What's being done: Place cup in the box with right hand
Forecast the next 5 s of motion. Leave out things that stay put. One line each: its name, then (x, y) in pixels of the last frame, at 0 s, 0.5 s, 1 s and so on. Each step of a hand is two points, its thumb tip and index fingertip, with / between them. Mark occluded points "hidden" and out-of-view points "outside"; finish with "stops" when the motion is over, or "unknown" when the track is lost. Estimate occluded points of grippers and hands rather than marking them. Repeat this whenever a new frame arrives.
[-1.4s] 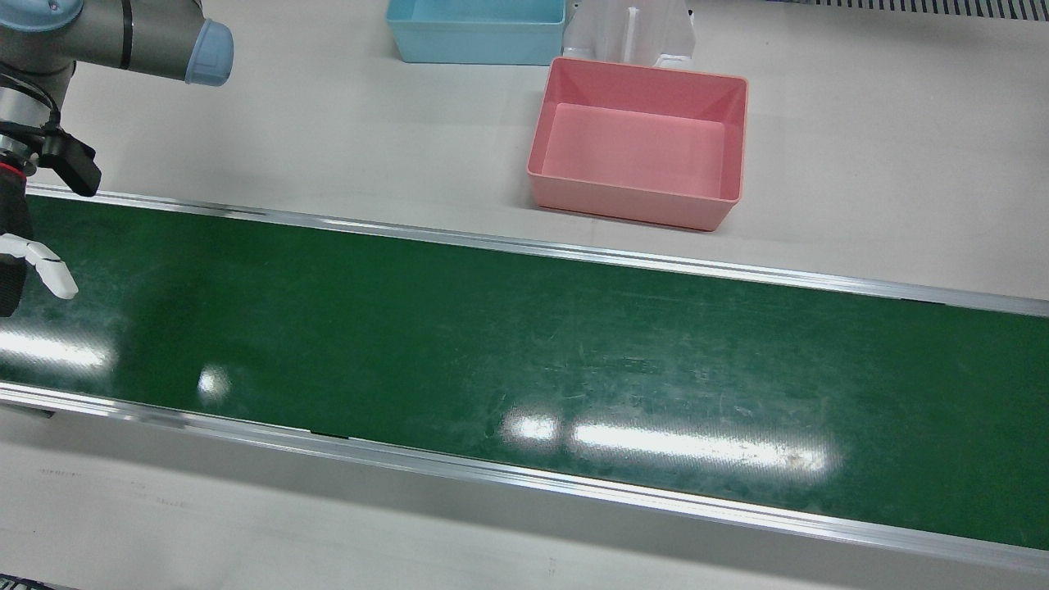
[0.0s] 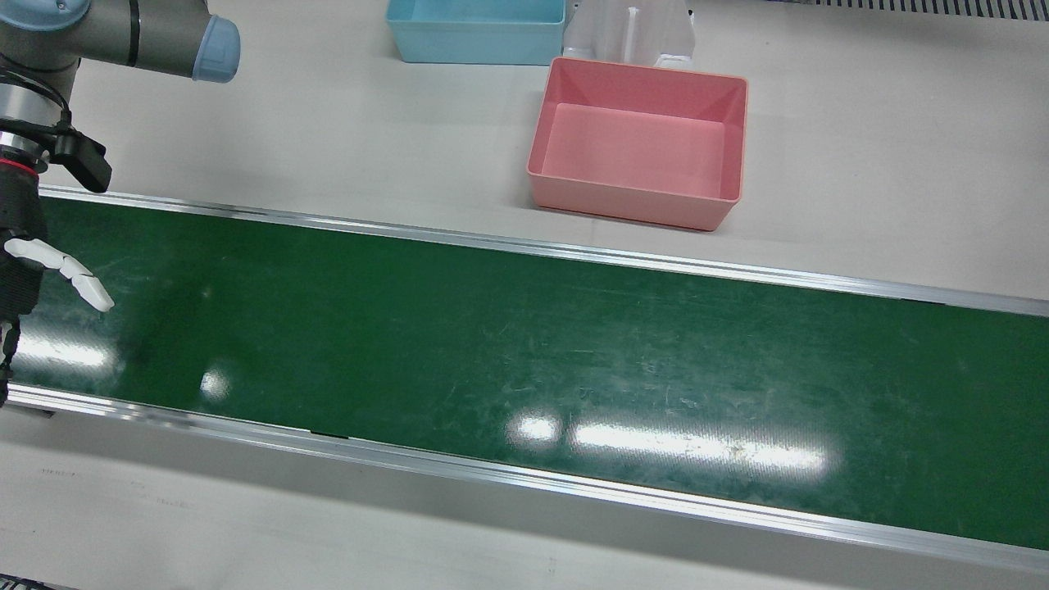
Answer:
five-fingered robot hand: (110, 306)/(0, 393) (106, 286)/(0, 388) (105, 268)/(0, 384) (109, 256)/(0, 379) (112, 249)/(0, 376) (114, 248)/(0, 374) (116, 248)/(0, 371) (113, 241)/(0, 364) (107, 230)/(0, 353) (101, 220)/(0, 343) (104, 215)/(0, 340)

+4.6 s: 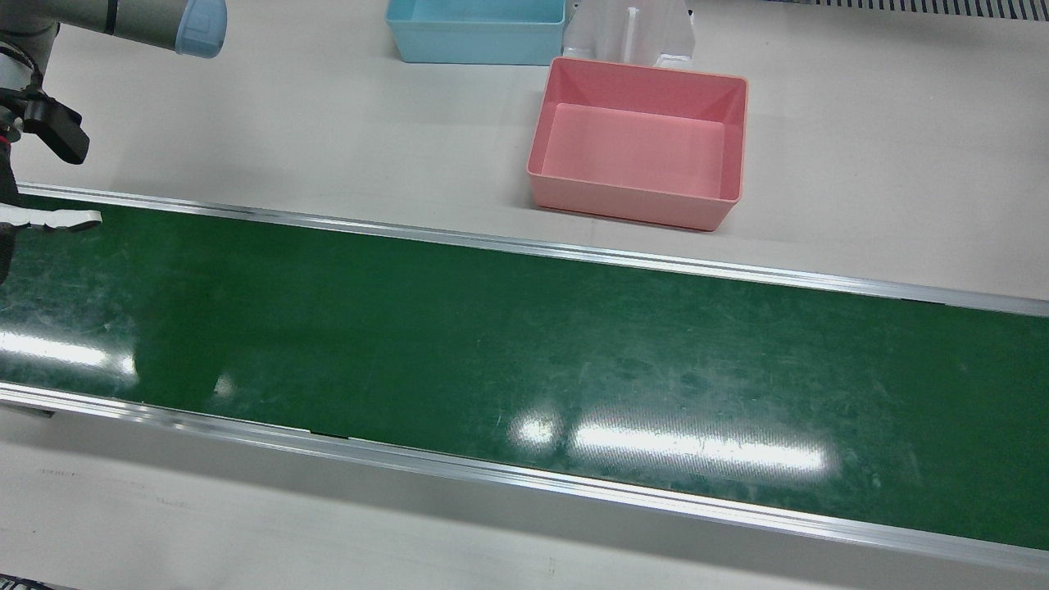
light blue plastic cup: hidden hidden hidden hidden hidden (1046, 424) (1041, 420) (1035, 415) (1027, 409) (1012, 401) (995, 397)
five-fingered robot hand: (100, 218)/(0, 341) (105, 214)/(0, 340) (109, 210)/(0, 339) (115, 206)/(3, 340) (127, 206)/(18, 352) (139, 205)/(33, 363) (140, 196)/(35, 360) (139, 192)/(35, 355) (136, 192)/(34, 351) (132, 193)/(28, 348) (141, 188)/(29, 351)

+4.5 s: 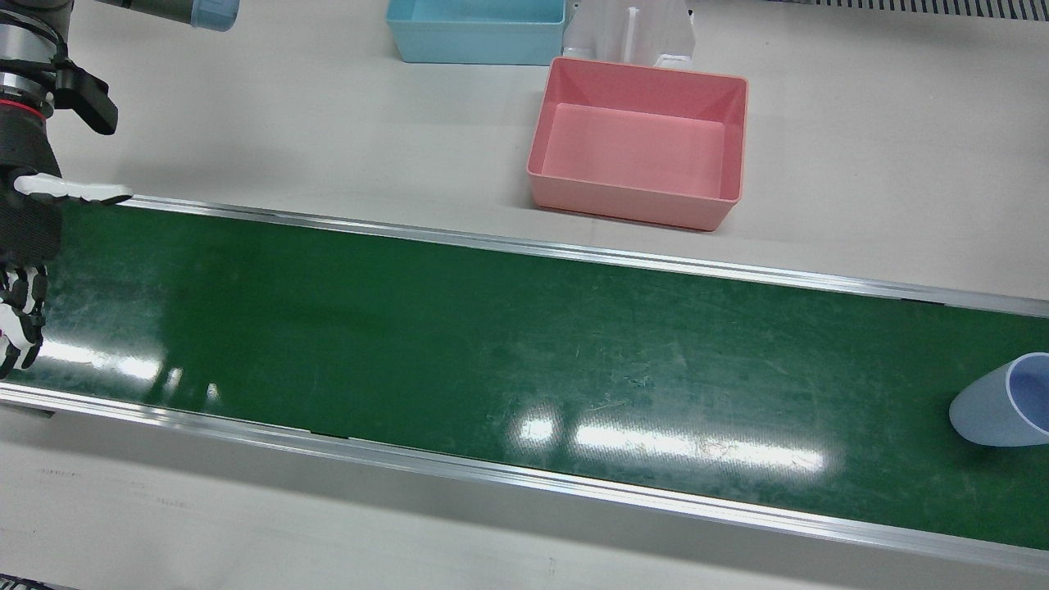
light blue plastic cup: (1013, 402) (996, 397) (982, 394) (963, 391) (940, 388) (910, 384) (878, 380) (855, 377) (837, 374) (812, 370) (786, 366)
five-fingered robot hand: (131, 193)/(28, 347) (140, 189)/(29, 351) (153, 192)/(36, 352) (167, 207)/(51, 369) (181, 227)/(68, 395) (202, 228)/(98, 397) (226, 223)/(132, 392) (243, 216)/(156, 385) (256, 208)/(174, 376) (263, 204)/(183, 371) (265, 209)/(185, 369)

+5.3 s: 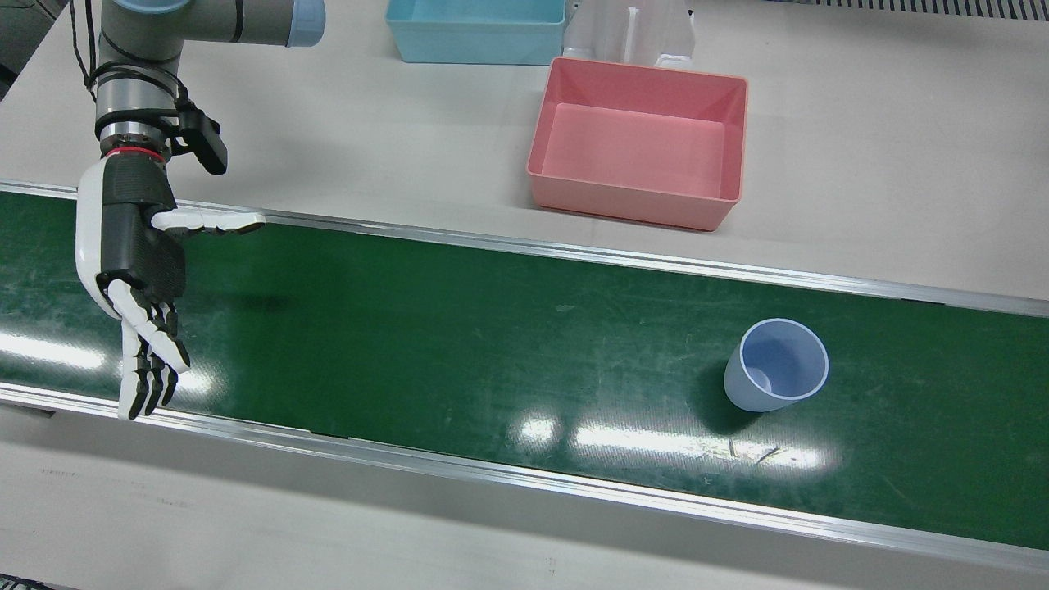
light blue plastic cup: (777, 364) (754, 361) (732, 358) (709, 355) (685, 352) (660, 348) (635, 344) (610, 340) (584, 338) (559, 335) (530, 331)
five-fingered robot hand: (266, 220)/(187, 370) (267, 214)/(190, 369) (268, 208)/(193, 368) (269, 203)/(195, 368) (268, 204)/(194, 371) (268, 204)/(195, 372) (268, 203)/(197, 372) (270, 203)/(200, 372) (276, 209)/(208, 374) (282, 215)/(217, 375) (291, 216)/(224, 375)

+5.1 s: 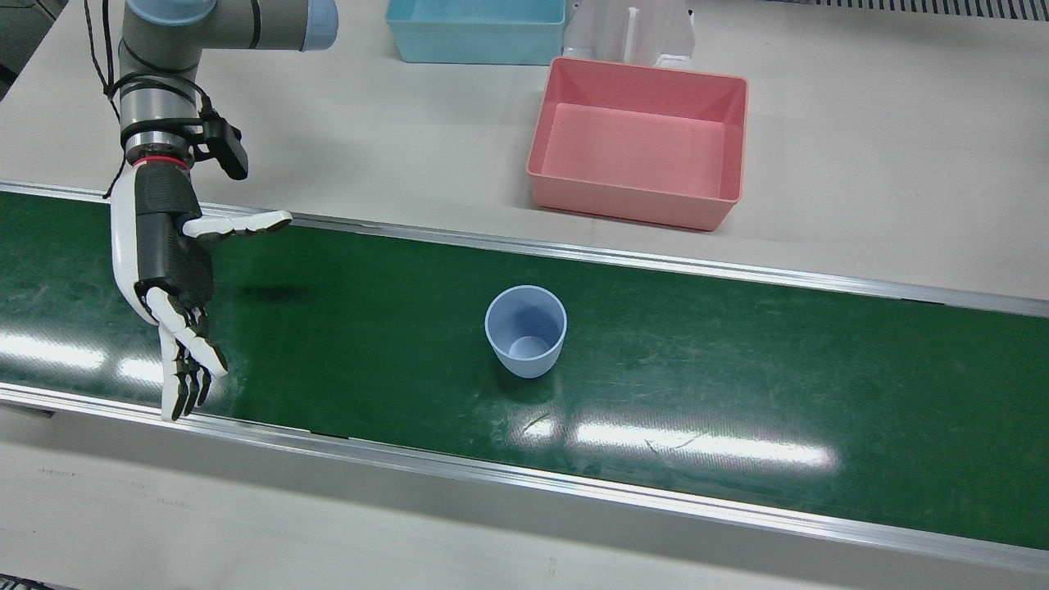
light blue plastic cup: (526, 331) (503, 328) (481, 324) (459, 322) (438, 319) (419, 316) (398, 313) (377, 311) (360, 309) (341, 308) (318, 308)
five-fingered robot hand: (292, 216)/(225, 375) (295, 222)/(216, 379) (301, 228)/(211, 382) (321, 231)/(236, 388) (338, 233)/(258, 391) (347, 235)/(270, 390) (360, 235)/(288, 388) (373, 232)/(307, 385) (375, 231)/(312, 385) (373, 238)/(313, 385) (360, 267)/(307, 384)

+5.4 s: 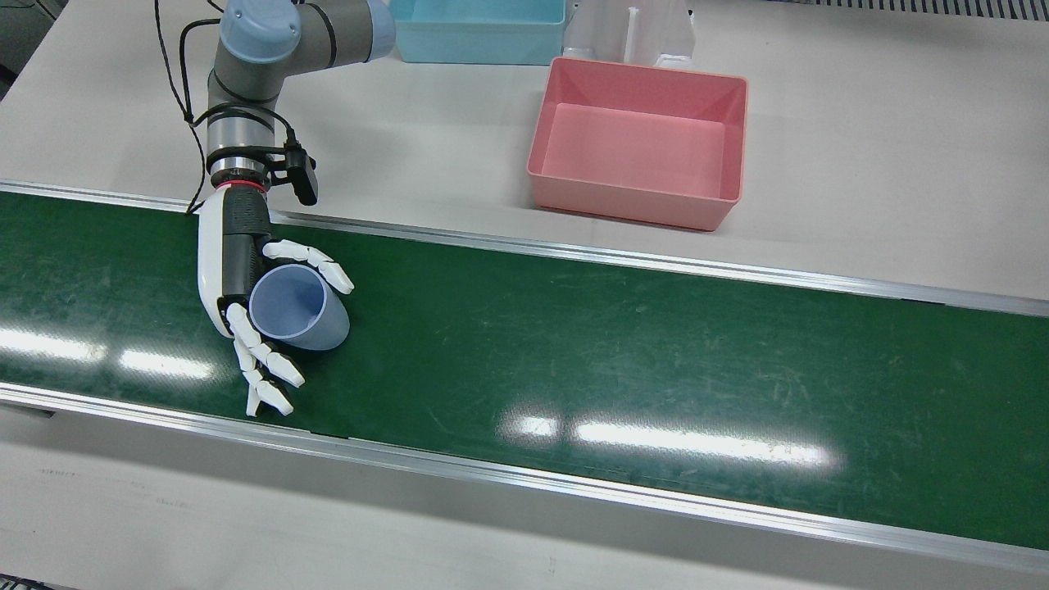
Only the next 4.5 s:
light blue plastic cup: (300, 308) (309, 252) (318, 197) (358, 140) (537, 81) (585, 82) (589, 108) (592, 135) (596, 132) (599, 116)
five-fingered robot hand: (349, 290)/(302, 383) (362, 242)/(325, 323) (376, 194)/(348, 262) (409, 139)/(401, 197) (537, 54)/(591, 117) (576, 49)/(640, 118) (593, 57)/(642, 138) (610, 62)/(644, 157) (618, 51)/(650, 149) (624, 33)/(658, 130)

